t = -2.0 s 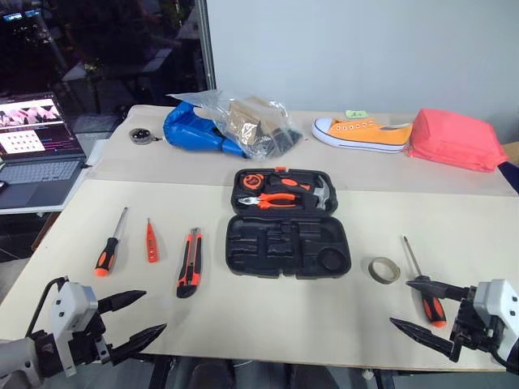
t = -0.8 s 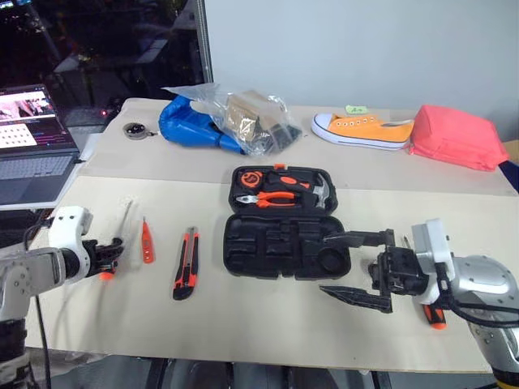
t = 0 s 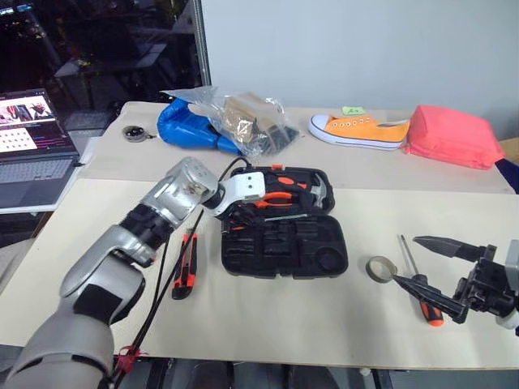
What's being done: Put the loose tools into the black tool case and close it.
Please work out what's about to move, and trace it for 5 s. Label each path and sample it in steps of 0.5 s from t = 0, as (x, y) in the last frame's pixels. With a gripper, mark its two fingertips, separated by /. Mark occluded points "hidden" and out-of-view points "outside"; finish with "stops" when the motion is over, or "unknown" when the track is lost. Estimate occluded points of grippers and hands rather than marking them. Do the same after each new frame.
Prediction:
black and orange screwdriver: (261, 222) (262, 220) (263, 219) (264, 218) (259, 220) (255, 220) (253, 219) stops
black and orange screwdriver: (423, 288) (424, 288) (426, 289) (427, 289) (420, 287) (416, 281) (386, 261) (347, 234) (306, 214) (285, 229) (285, 231)
orange voltage tester pen: hidden hidden hidden (155, 241) (153, 245) (148, 246) hidden hidden (140, 241) stops
black tool case: (284, 224) (284, 222) (283, 221) (283, 220) (279, 223) (274, 221) (272, 219) stops
left gripper: (250, 217)/(248, 226) (256, 217)/(255, 224) (263, 216)/(262, 222) (268, 215)/(268, 220) (264, 220)/(264, 224) (269, 219)/(272, 223) (256, 221)/(261, 236) (236, 222)/(244, 251) (208, 230)/(223, 268) (191, 238)/(212, 277) (191, 233)/(212, 274)
right gripper: (413, 239)/(392, 276) (409, 236)/(387, 272) (405, 233)/(381, 268) (402, 233)/(376, 267) (412, 241)/(385, 273) (423, 244)/(392, 270) (394, 239)/(372, 259) (358, 224)/(345, 239) (307, 211)/(303, 222) (298, 226)/(298, 236) (297, 228)/(295, 237)

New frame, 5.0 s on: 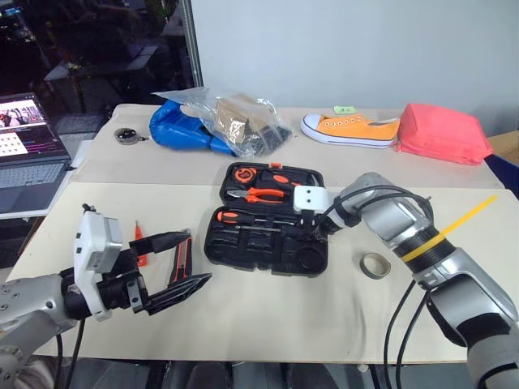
black and orange screwdriver: (249, 219) (248, 220) (245, 220) (242, 220) (248, 220) (248, 220) (252, 220) (256, 220) (256, 220) stops
black and orange screwdriver: (285, 231) (285, 232) (282, 232) (279, 233) (285, 234) (285, 234) (288, 235) (293, 236) stops
orange voltage tester pen: (139, 245) (139, 245) (136, 247) (133, 249) (139, 245) (140, 243) (172, 229) (242, 234) (241, 233) (245, 232) (248, 232)
orange and black utility knife: (181, 267) (180, 267) (177, 268) (174, 269) (180, 266) (180, 267) (183, 266) (186, 266) (187, 264) (189, 263) (190, 262)
roll of tape: (375, 266) (375, 266) hidden hidden (374, 267) (376, 267) (379, 269) (382, 271) stops
black tool case: (268, 220) (268, 220) (264, 221) (261, 221) (268, 221) (268, 222) (271, 221) (275, 222) (276, 222) stops
left gripper: (191, 233)/(212, 274) (191, 232)/(211, 271) (174, 228)/(199, 260) (157, 225)/(187, 249) (123, 239)/(154, 243) (134, 247)/(152, 245) (165, 232)/(176, 234) (234, 231)/(237, 240) (234, 229)/(236, 239) (237, 227)/(239, 237) (241, 226)/(242, 236)
right gripper: (297, 228)/(295, 237) (280, 210)/(280, 218) (273, 219)/(273, 226) (266, 229)/(266, 233) (291, 217)/(287, 244) (304, 219)/(298, 263) (315, 221)/(308, 266) (353, 235)/(341, 277) (366, 237)/(352, 280) stops

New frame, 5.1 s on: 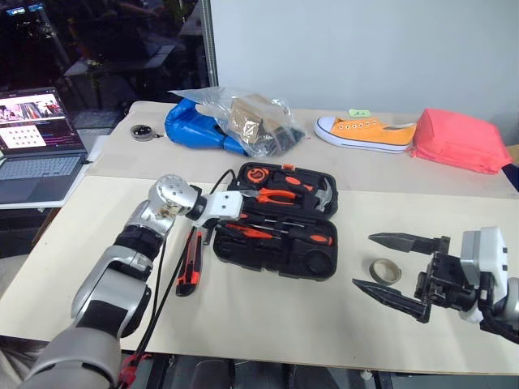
orange and black utility knife: (191, 262) (189, 263) (187, 264) (187, 264) (187, 263) (187, 263) (187, 262) (198, 249) (226, 250) (254, 251) (257, 254)
left gripper: (242, 225)/(243, 236) (242, 216)/(244, 226) (243, 209)/(243, 219) (244, 222)/(244, 228) (234, 233)/(237, 237) (210, 249)/(220, 251) (186, 264)/(203, 265) (188, 255)/(203, 257) (213, 248)/(219, 256) (238, 241)/(235, 255) (254, 225)/(248, 255)
right gripper: (368, 237)/(352, 280) (365, 236)/(350, 280) (362, 235)/(348, 278) (361, 232)/(347, 275) (356, 230)/(345, 273) (345, 226)/(339, 270) (335, 223)/(333, 268) (340, 222)/(338, 267) (362, 224)/(356, 269) (384, 225)/(374, 270) (376, 223)/(368, 268)

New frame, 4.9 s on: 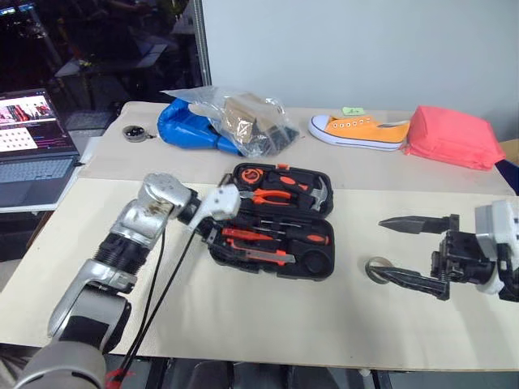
roll of tape: (380, 270) (384, 271) (382, 269) (383, 270) (382, 269) (371, 267) (346, 262) (321, 256) (318, 260) (319, 264) (319, 265)
left gripper: (255, 223)/(247, 259) (250, 236)/(251, 240) (248, 239)/(249, 244) (262, 243)/(263, 258) (279, 245)/(282, 280) (276, 241)/(280, 286) (255, 239)/(261, 283) (234, 238)/(242, 280) (225, 227)/(237, 264) (217, 208)/(234, 237) (208, 182)/(237, 187)
right gripper: (378, 223)/(370, 268) (367, 224)/(360, 269) (367, 232)/(359, 276) (383, 245)/(371, 282) (394, 262)/(378, 286) (372, 265)/(362, 280) (347, 261)/(340, 274) (323, 256)/(317, 267) (315, 251)/(310, 263) (309, 240)/(306, 254) (349, 189)/(322, 203)

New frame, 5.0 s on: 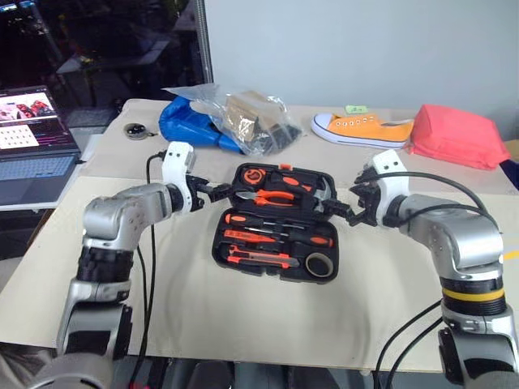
black and orange screwdriver: (259, 222) (257, 221) (257, 224) (254, 226) (251, 228) (247, 230) hidden hidden hidden hidden hidden
black and orange screwdriver: (296, 237) (295, 237) (296, 240) (293, 242) (289, 245) (285, 248) hidden hidden hidden hidden hidden
orange voltage tester pen: (250, 237) (248, 237) (248, 239) (245, 241) (242, 243) (238, 245) hidden hidden hidden hidden hidden
orange and black utility knife: (259, 258) (257, 258) (258, 260) (254, 262) (250, 264) (244, 266) hidden hidden hidden hidden hidden
roll of tape: (319, 265) (318, 265) (319, 268) (314, 271) (310, 273) (304, 276) hidden hidden hidden hidden hidden
black tool case: (278, 224) (277, 223) (277, 224) (275, 225) (272, 226) (265, 238) (256, 263) (252, 257) (248, 238) (243, 220) (241, 220)
left gripper: (208, 182)/(237, 187) (230, 183)/(250, 188) (233, 183)/(240, 191) (225, 186)/(230, 193) (218, 189)/(219, 195) (206, 206)/(206, 213) (188, 249)/(187, 266) (198, 257)/(199, 282) (212, 245)/(218, 276) (226, 233)/(237, 269) (231, 241)/(242, 274)
right gripper: (349, 189)/(322, 203) (334, 198)/(316, 191) (334, 191)/(328, 197) (336, 198)/(332, 203) (338, 205)/(336, 210) (337, 233)/(336, 237) (344, 300)/(343, 303) (324, 300)/(320, 307) (317, 263)/(308, 275) (311, 225)/(297, 243) (290, 233)/(278, 248)

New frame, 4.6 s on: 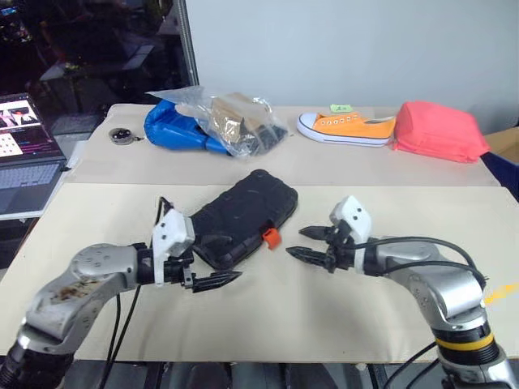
right gripper: (298, 231)/(285, 249) (288, 234)/(277, 248) (279, 236)/(268, 247) (275, 235)/(263, 247) (275, 232)/(259, 249) (277, 228)/(265, 240) (267, 230)/(263, 235) (264, 223)/(263, 226) (262, 218)/(261, 221) (260, 220)/(259, 223) (264, 222)/(262, 226)

